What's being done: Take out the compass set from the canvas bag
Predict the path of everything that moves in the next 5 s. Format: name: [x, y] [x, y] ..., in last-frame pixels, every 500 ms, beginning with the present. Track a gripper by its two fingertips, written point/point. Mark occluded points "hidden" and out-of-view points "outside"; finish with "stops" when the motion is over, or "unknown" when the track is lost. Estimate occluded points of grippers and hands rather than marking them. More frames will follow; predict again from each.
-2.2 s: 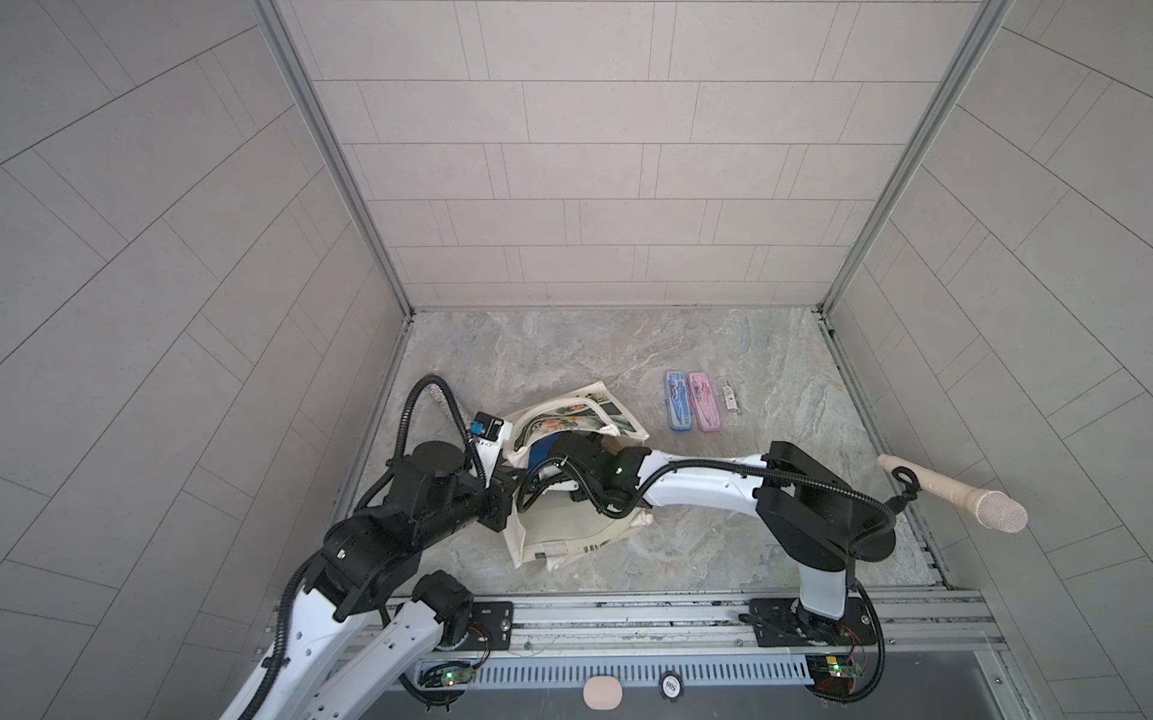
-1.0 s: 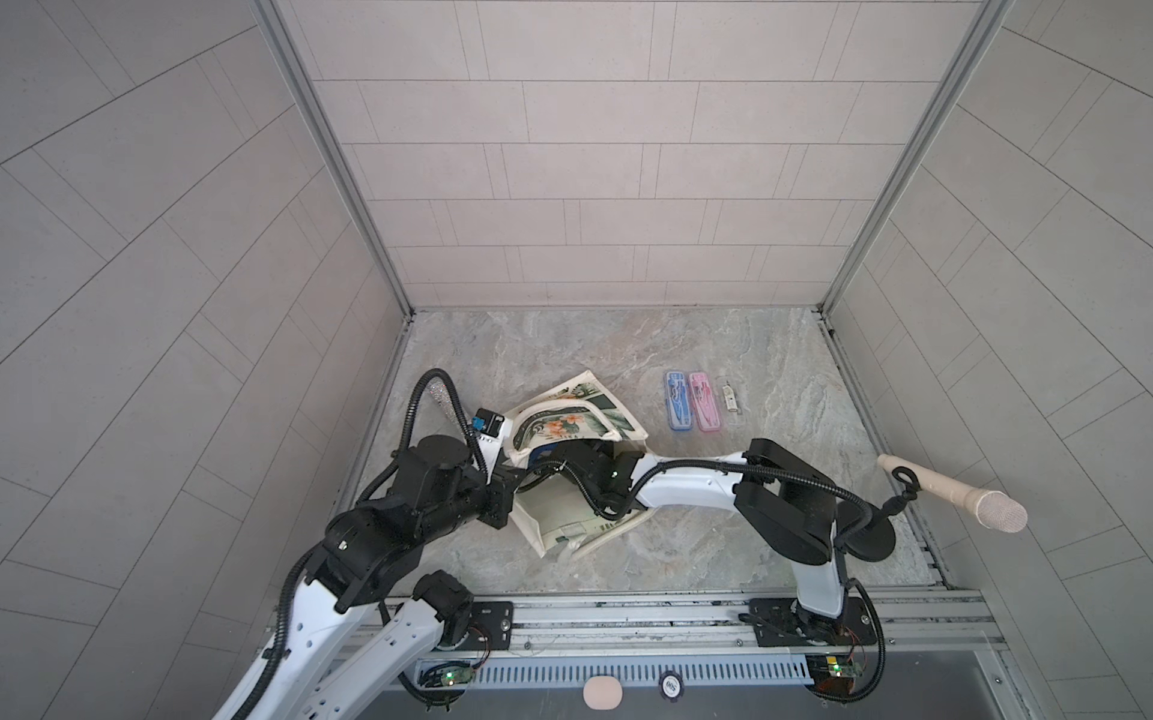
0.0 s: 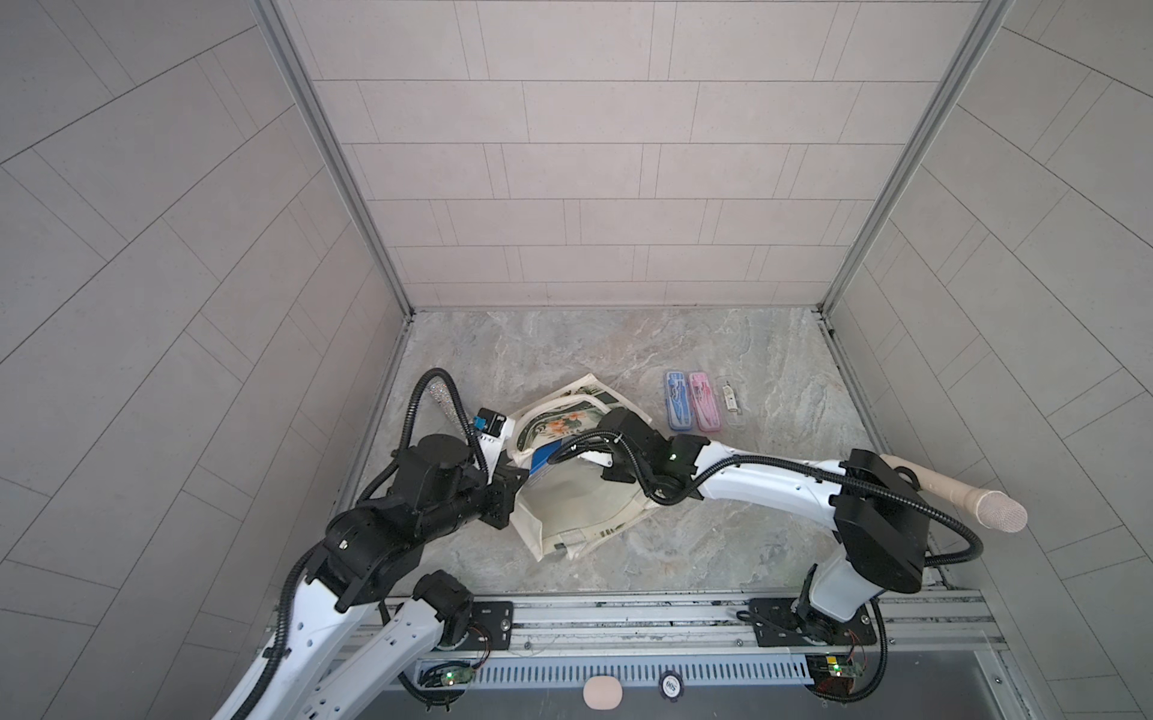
clear bluish compass case: hidden hidden hidden hidden hidden [582, 427] [627, 421] [709, 395] [684, 397] hidden hidden
right gripper: [578, 454]/[593, 434] [574, 449]/[590, 432] [569, 445]/[587, 429] [563, 437]/[582, 423] [560, 433]/[577, 420] [575, 440]/[589, 430] [629, 447]/[644, 439] [703, 421]/[721, 414] [677, 409]/[695, 404] [645, 403]/[663, 399] [641, 402]/[660, 399]

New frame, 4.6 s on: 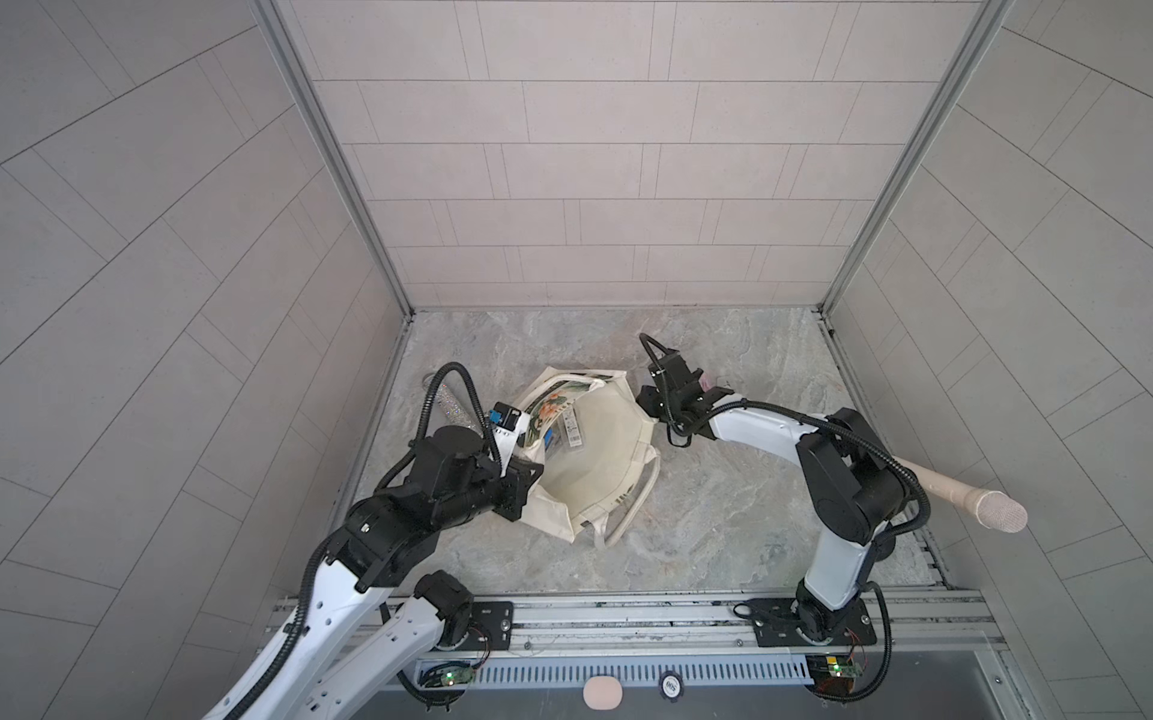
slim grey labelled case: [571, 425] [571, 425] [571, 425] [571, 425] [571, 425] [571, 425] [571, 425] hidden hidden [580, 428] [638, 420]
right gripper: [640, 401]/[658, 398] [641, 402]/[661, 399] [643, 403]/[665, 400] [632, 419]/[653, 409] [610, 435]/[632, 422] [582, 452]/[604, 437] [562, 457]/[584, 442] [557, 446]/[579, 435] [561, 436]/[577, 429] [572, 442]/[586, 436] [631, 442]/[647, 436]

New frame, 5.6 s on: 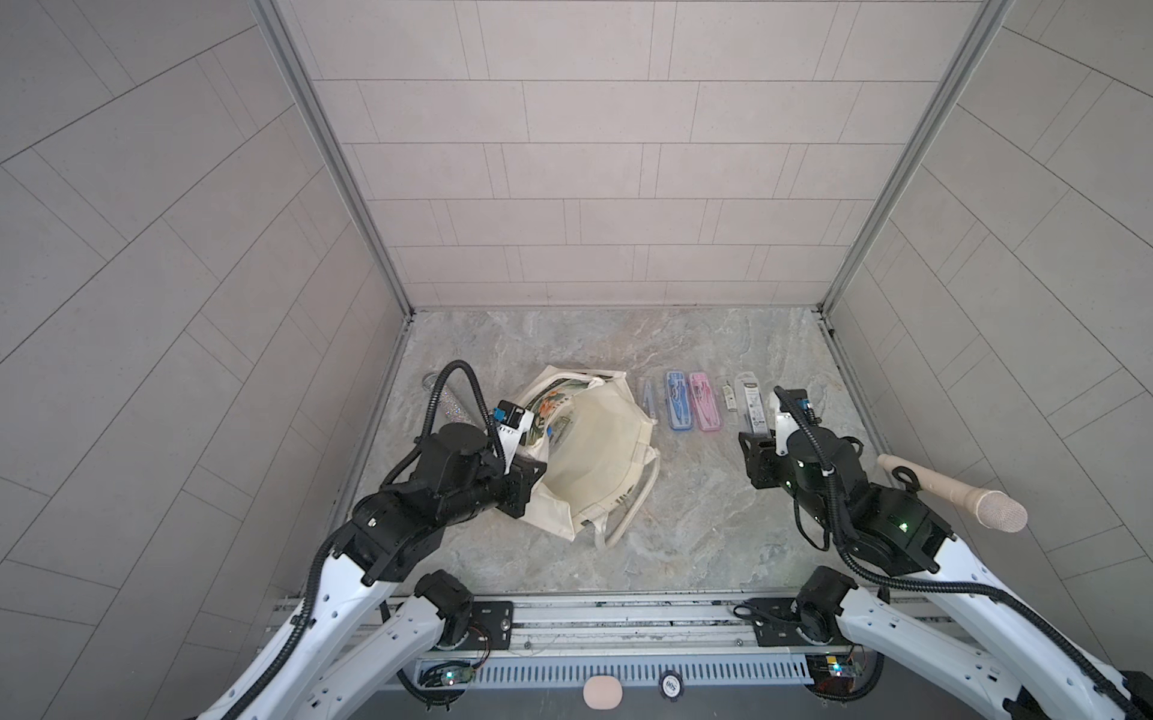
slim grey labelled case: [753, 403] [737, 463] [724, 481] stops
solid blue plastic case: [546, 436] hidden hidden hidden hidden hidden hidden hidden hidden hidden [566, 424]
left gripper: [539, 459]/[544, 464] [541, 461]/[546, 466] [541, 461]/[546, 466] [541, 461]/[546, 466] [541, 461]/[546, 466] [541, 461]/[546, 466] [546, 448]/[551, 454] [544, 445]/[550, 450] [542, 442]/[547, 447] [540, 439]/[545, 444] [536, 435]/[541, 440]
right gripper: [740, 434]/[758, 430] [730, 479]/[744, 473] [715, 491]/[730, 486] [695, 463]/[712, 454] [674, 434]/[695, 421] [607, 385]/[622, 374] [634, 401]/[645, 394] [631, 479]/[658, 461] [605, 466]/[630, 450] [579, 452]/[602, 439] [564, 448]/[586, 435]

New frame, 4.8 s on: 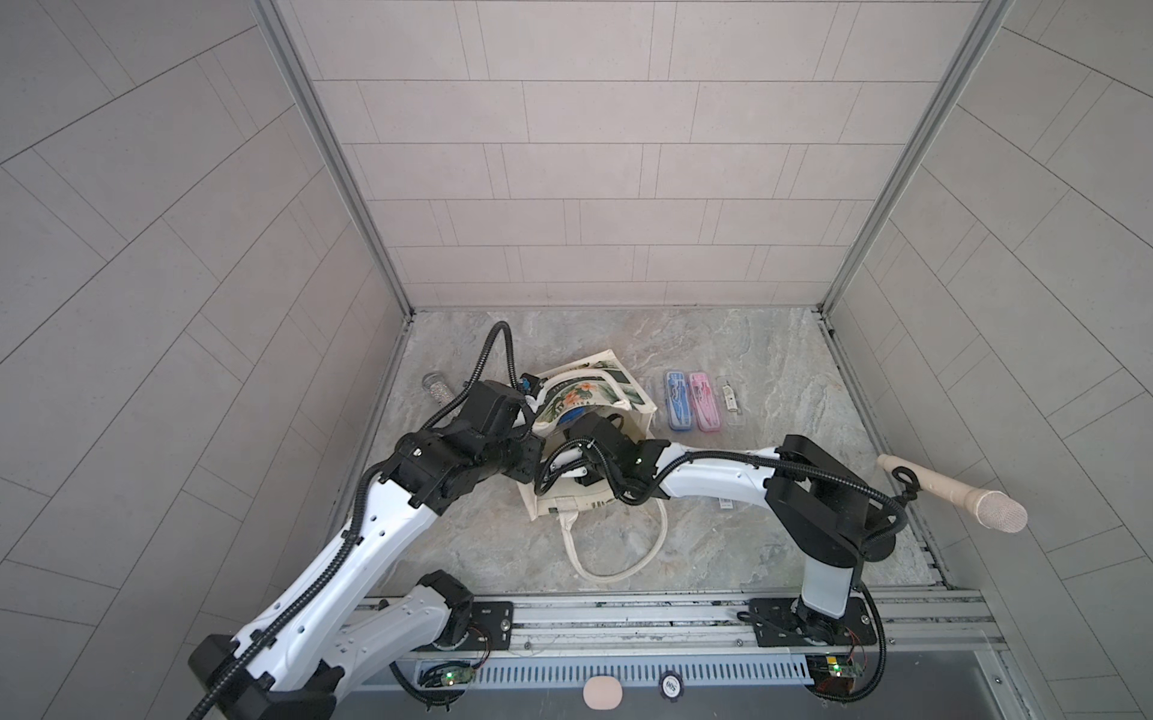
solid blue plastic case: [571, 419] [559, 430] [550, 448] [551, 463] [553, 467] [554, 469] [556, 471] [557, 471] [553, 470] [555, 470] [603, 475]
right gripper: [564, 445]/[585, 432] [564, 454]/[587, 439] [548, 450]/[568, 430] [553, 457]/[564, 432] [554, 465]/[564, 437] [561, 474]/[571, 445] [568, 488]/[579, 457] [559, 486]/[573, 459] [546, 481]/[560, 459] [551, 481]/[566, 461] [597, 487]/[613, 465]

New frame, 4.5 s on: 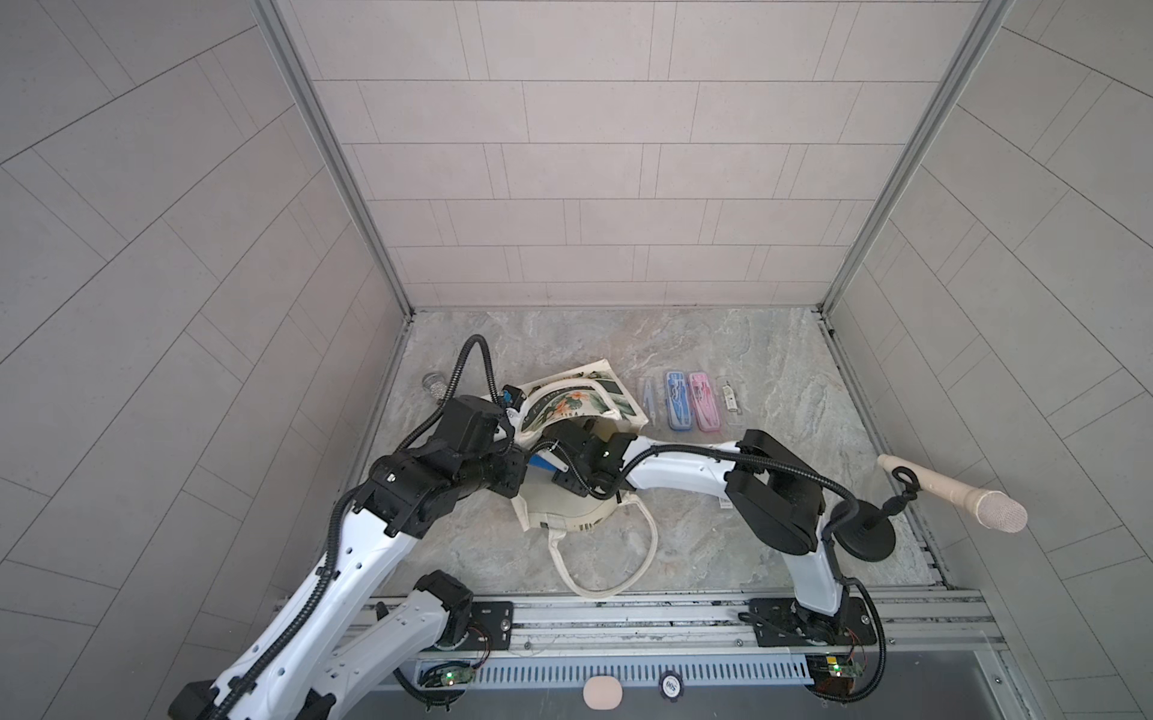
solid blue plastic case: [555, 470] [603, 475] [644, 490] [654, 545] [641, 560] [640, 558] [637, 559] [644, 532] [679, 496] [707, 477] [694, 477]
right gripper: [551, 481]/[566, 461] [597, 487]/[613, 465] [644, 490]/[662, 468] [695, 486]/[719, 466] [692, 488]/[715, 475] [654, 576]/[668, 540] [635, 578]/[644, 544] [646, 554]/[660, 528] [677, 519]/[701, 504] [692, 493]/[721, 487] [677, 480]/[709, 474]

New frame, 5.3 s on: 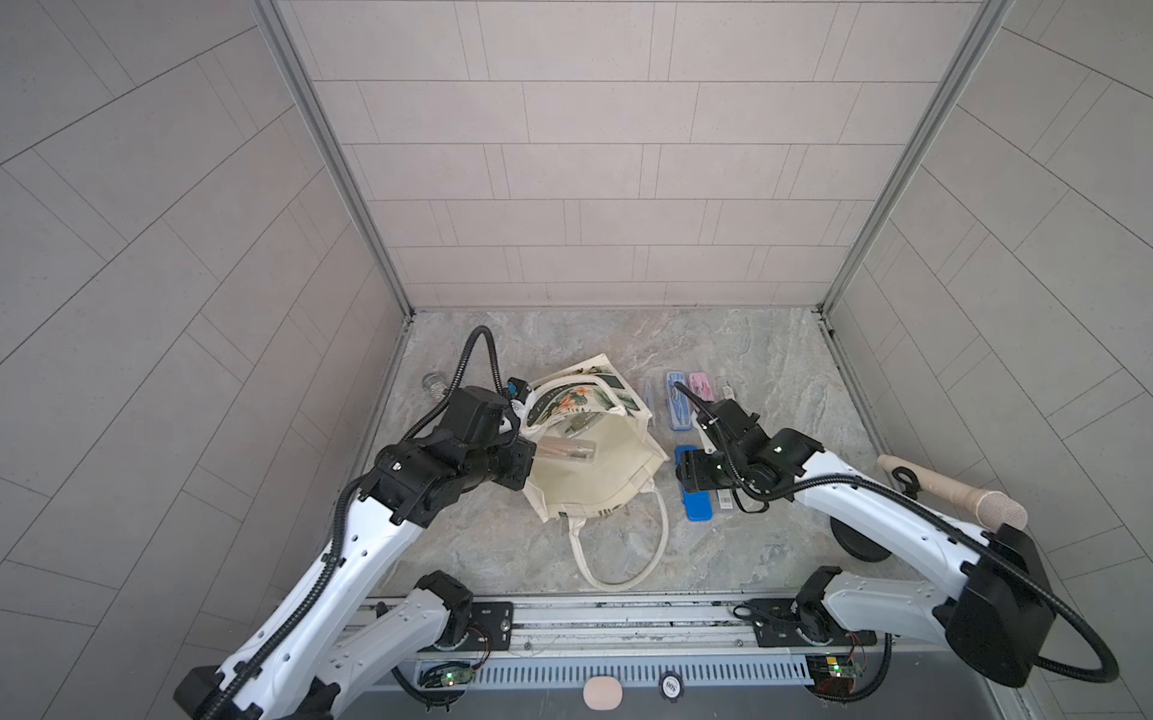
cream canvas tote bag: [591, 446] [591, 446] [589, 446] [575, 435] [567, 433] [561, 424] [562, 418] [558, 417] [565, 439] [570, 446] [574, 448]
clear pinkish compass case: [566, 448] [566, 448] [566, 448] hidden hidden hidden [548, 419] hidden [568, 468] hidden hidden
left gripper: [530, 439]/[535, 445] [530, 439]/[535, 445] [530, 438]/[535, 443] [526, 437]/[532, 443] [527, 429]/[532, 434] [541, 411]/[546, 416] [538, 402]/[543, 408] [526, 422]/[531, 427] [526, 435]/[531, 440] stops
right gripper: [674, 472]/[710, 464] [605, 524]/[622, 491] [585, 479]/[596, 452] [559, 462]/[574, 440] [547, 479]/[566, 455] [546, 486]/[566, 461] [546, 481]/[565, 458] [549, 467]/[564, 444] [567, 497]/[580, 470] [577, 513]/[590, 486] [568, 500]/[582, 476]

